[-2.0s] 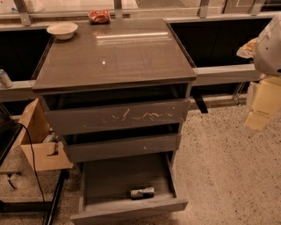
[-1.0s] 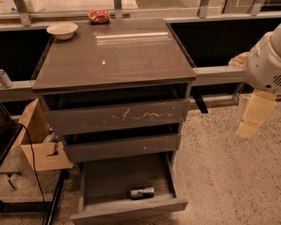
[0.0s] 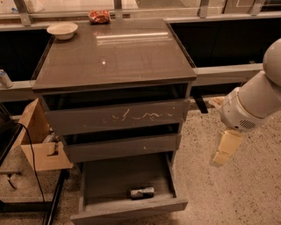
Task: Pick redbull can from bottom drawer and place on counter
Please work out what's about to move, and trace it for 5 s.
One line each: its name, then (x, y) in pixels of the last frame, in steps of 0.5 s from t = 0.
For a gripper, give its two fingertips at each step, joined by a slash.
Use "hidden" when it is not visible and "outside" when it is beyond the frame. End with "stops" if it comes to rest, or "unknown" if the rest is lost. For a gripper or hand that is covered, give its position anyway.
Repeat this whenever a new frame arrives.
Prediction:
robot gripper: (209, 102)/(215, 164) (205, 104)/(211, 167) (201, 112)/(205, 172) (196, 121)/(198, 177) (190, 130)/(191, 181) (187, 132)/(189, 183) (181, 138)/(185, 188) (174, 147)/(178, 193) (167, 152)/(172, 196) (165, 154)/(170, 196) (163, 157)/(169, 197)

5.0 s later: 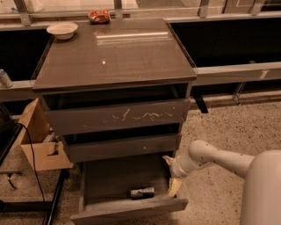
robot gripper: (163, 157)/(169, 197) (158, 161)/(165, 200) (155, 164)/(162, 202) (154, 163)/(161, 201) (153, 162)/(160, 200) (151, 164)/(156, 196) (148, 171)/(150, 186) (148, 173)/(149, 187) (146, 172)/(150, 193) (144, 173)/(148, 194) (142, 174)/(146, 194)

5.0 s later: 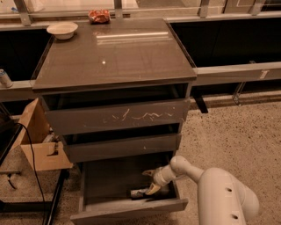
silver and blue Red Bull can: (142, 193) (142, 193) (142, 193) (142, 192) (142, 192) (142, 192) (141, 191) (138, 185) (137, 182) (136, 179) (134, 173)
robot gripper: (142, 174)/(146, 194) (141, 176)/(145, 196) (141, 179)/(145, 200) (141, 183)/(145, 199) (142, 185)/(144, 197) (141, 184)/(144, 197) (140, 182)/(143, 196) (138, 177)/(141, 190) (137, 173)/(141, 188) (135, 170)/(140, 185) (135, 164)/(138, 180)

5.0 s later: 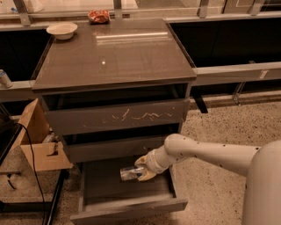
silver and blue Red Bull can: (134, 173) (134, 165) (133, 160) (132, 150) (132, 140) (130, 130) (126, 120) (121, 105) (114, 89) (108, 73) (106, 66)
robot gripper: (135, 164)/(138, 180) (135, 157)/(138, 173) (135, 150)/(137, 167) (135, 140)/(138, 158) (136, 130)/(138, 148) (135, 121)/(137, 140) (131, 111)/(134, 130) (127, 94)/(129, 114) (119, 78)/(123, 97) (113, 62)/(116, 81) (112, 56)/(115, 74)

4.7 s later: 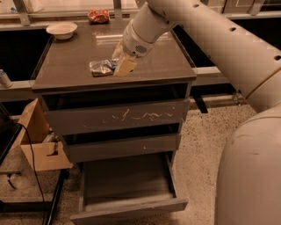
silver and blue Red Bull can: (107, 67) (106, 66) (104, 63) (103, 61) (101, 63) (103, 58) (106, 52) (110, 46) (111, 46) (112, 47) (113, 48)
robot gripper: (112, 57)/(115, 76) (111, 55)/(114, 74) (109, 53)/(112, 71) (107, 51)/(110, 68) (106, 54)/(109, 71) (109, 50)/(110, 67) (113, 44)/(113, 62) (117, 39)/(115, 58) (117, 39)/(115, 58) (118, 40)/(116, 59) (119, 41)/(117, 60)

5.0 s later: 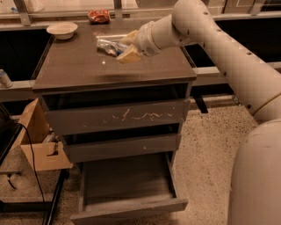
silver and blue Red Bull can: (113, 48) (114, 50) (114, 51) (114, 53) (115, 58) (116, 61) (117, 63) (117, 65) (118, 66) (118, 67) (118, 69)
robot gripper: (119, 41)/(117, 60) (120, 44)/(118, 62) (121, 46)/(118, 63) (120, 48)/(118, 65) (120, 51)/(119, 68) (121, 54)/(120, 71) (122, 56)/(121, 73) (123, 58)/(121, 74) (123, 59)/(122, 75) stops

